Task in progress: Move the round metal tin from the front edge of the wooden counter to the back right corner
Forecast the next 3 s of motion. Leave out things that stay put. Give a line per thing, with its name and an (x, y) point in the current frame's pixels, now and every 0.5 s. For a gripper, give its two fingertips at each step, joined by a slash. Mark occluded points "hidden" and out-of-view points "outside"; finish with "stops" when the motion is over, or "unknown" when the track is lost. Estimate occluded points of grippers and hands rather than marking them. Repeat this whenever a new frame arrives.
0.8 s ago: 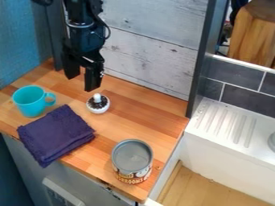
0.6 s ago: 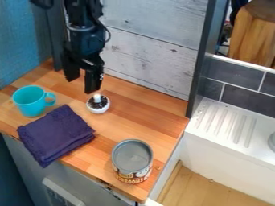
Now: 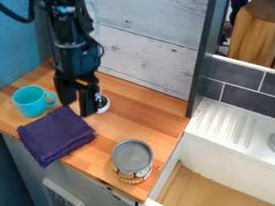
round metal mushroom tin: (132, 161) (132, 161) (133, 162) (134, 162) (146, 148) (158, 128) (156, 114)
black robot gripper: (68, 104)/(87, 116) (83, 127)/(101, 140) (98, 149)/(115, 165) (113, 172)/(130, 189) (122, 153)/(143, 171) (132, 132)/(156, 146) (125, 117)/(150, 125)

